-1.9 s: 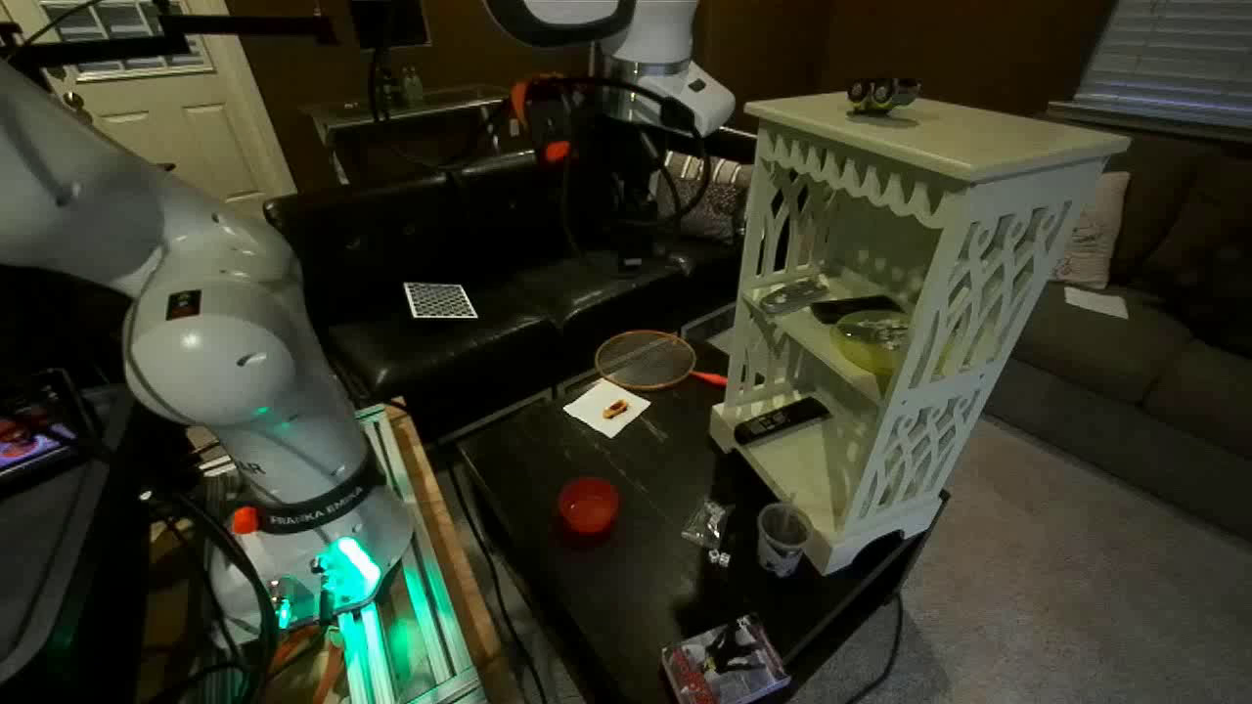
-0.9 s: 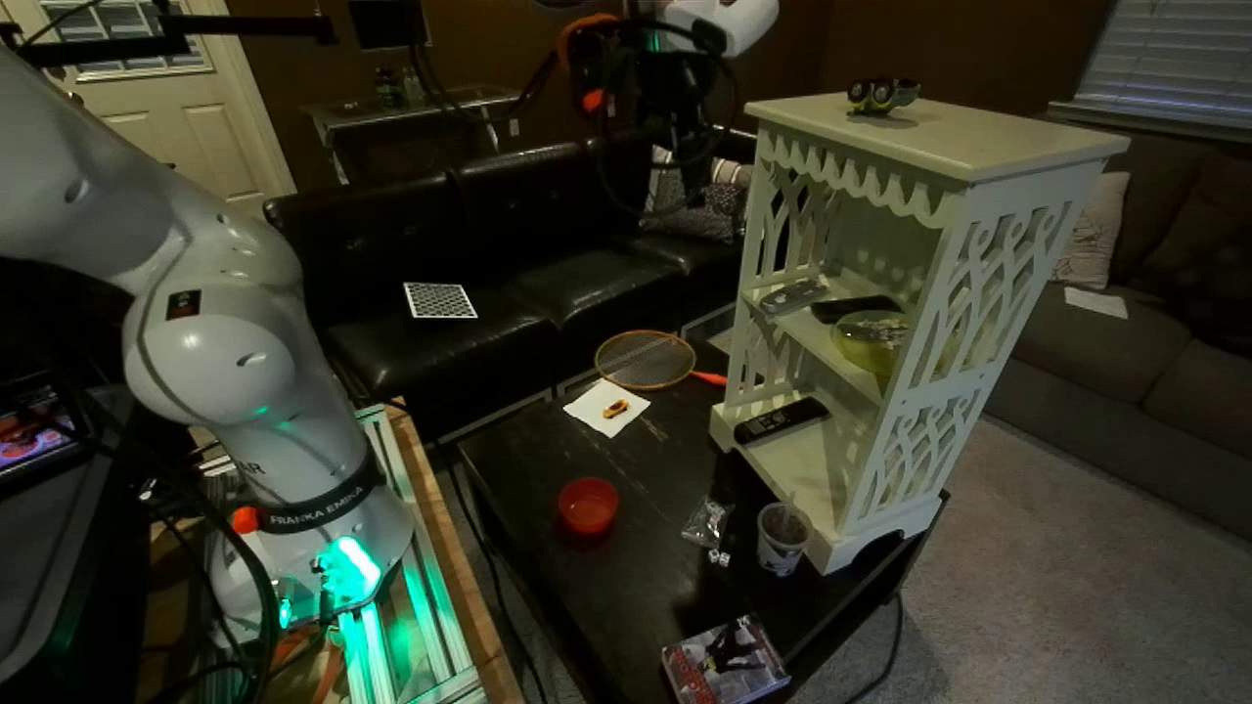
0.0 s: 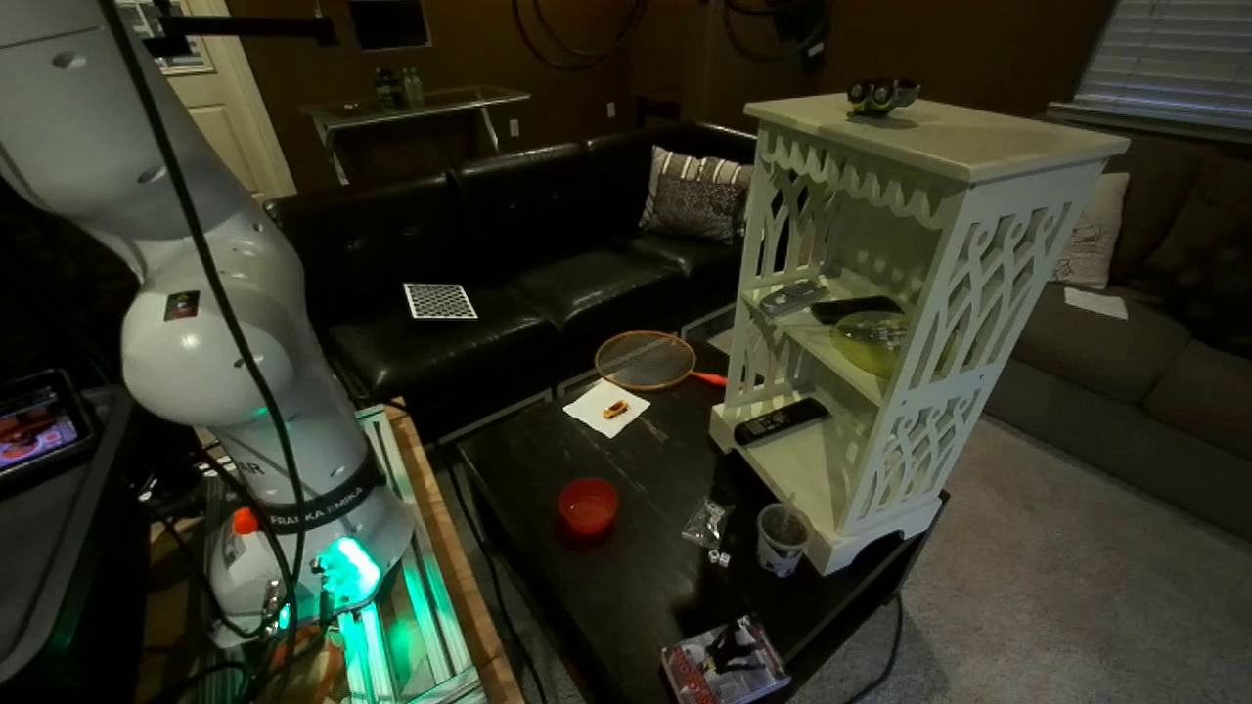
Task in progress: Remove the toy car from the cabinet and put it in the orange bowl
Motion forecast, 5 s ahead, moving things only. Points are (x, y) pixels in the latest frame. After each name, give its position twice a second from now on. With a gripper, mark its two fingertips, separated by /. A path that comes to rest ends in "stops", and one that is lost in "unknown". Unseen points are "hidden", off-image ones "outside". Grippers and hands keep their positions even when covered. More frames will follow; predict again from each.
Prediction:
gripper: (821, 64)/(795, 34) (844, 55)/(814, 36) (877, 51)/(837, 46) (879, 73)/(842, 62) (892, 91)/(862, 77) (899, 90)/(875, 83) (910, 80)/(891, 78) (904, 60)/(883, 54) (916, 47)/(887, 37) (913, 87)/(882, 80) (917, 99)/(882, 94)

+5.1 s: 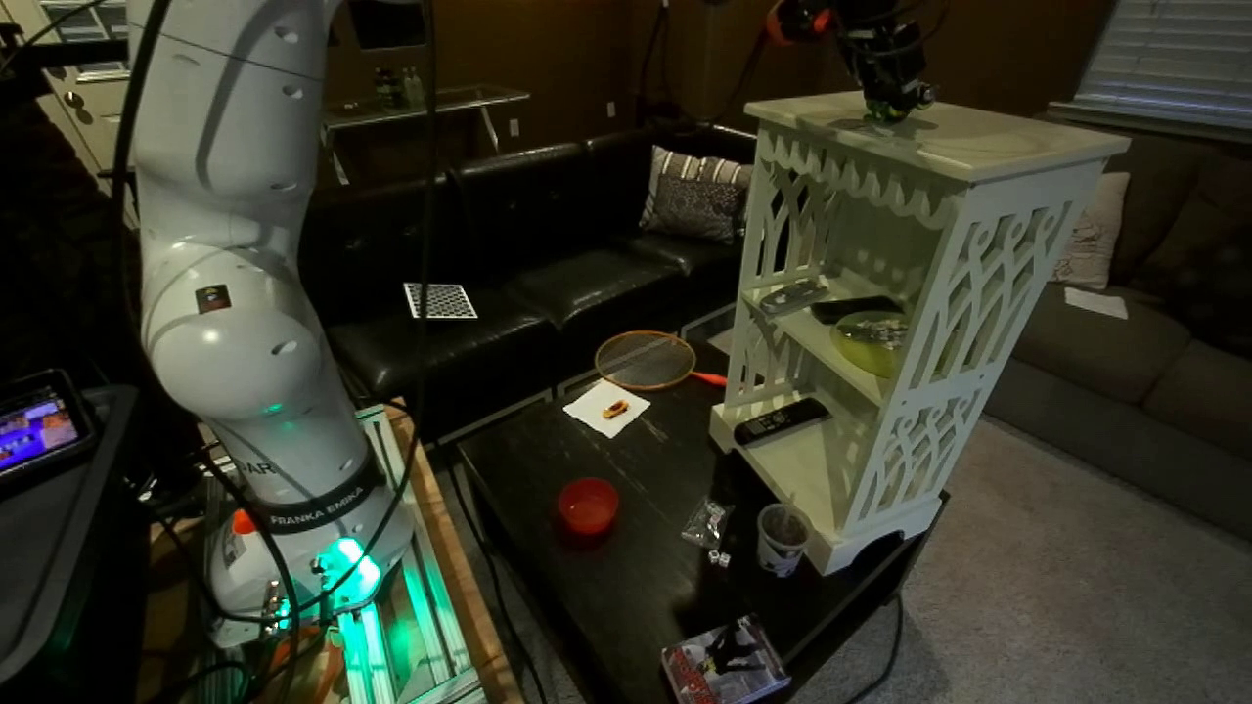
green and black toy car: (900, 98) (900, 97) (894, 57) (833, 26) (729, 83) (673, 138) (662, 153) (624, 211) (597, 288) (590, 314) (586, 356)
gripper: (916, 101)/(883, 96) (919, 100)/(888, 95) (924, 43)/(895, 34) (861, 21)/(833, 7) (743, 87)/(724, 71) (675, 161)/(668, 134) (668, 168)/(663, 139) (625, 226)/(623, 199) (593, 312)/(596, 286) (592, 330)/(597, 304) (595, 369)/(601, 343)

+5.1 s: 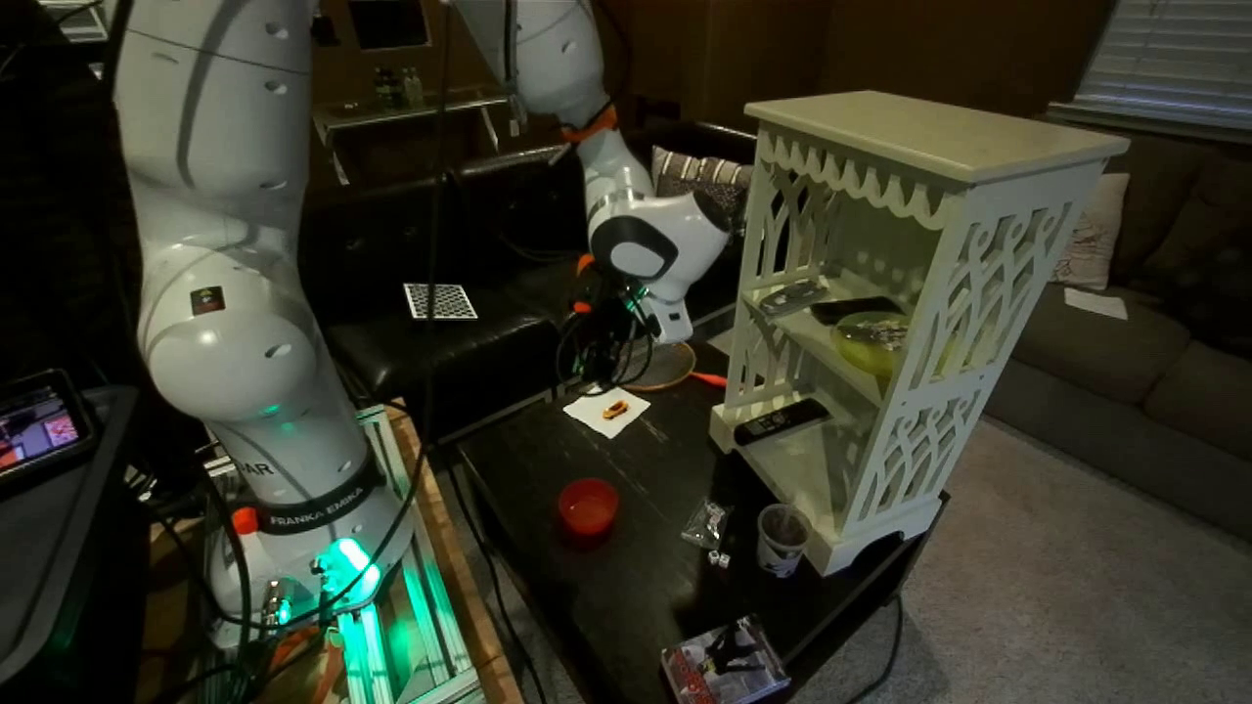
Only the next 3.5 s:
green and black toy car: (585, 364) (570, 421) (573, 447) (580, 472) (584, 489) (584, 503) stops
gripper: (590, 380)/(597, 354) (550, 433)/(564, 408) (564, 446)/(578, 421) (567, 479)/(584, 458) (571, 490)/(590, 471) (570, 498)/(589, 482) (565, 500)/(591, 479) (560, 497)/(581, 469)

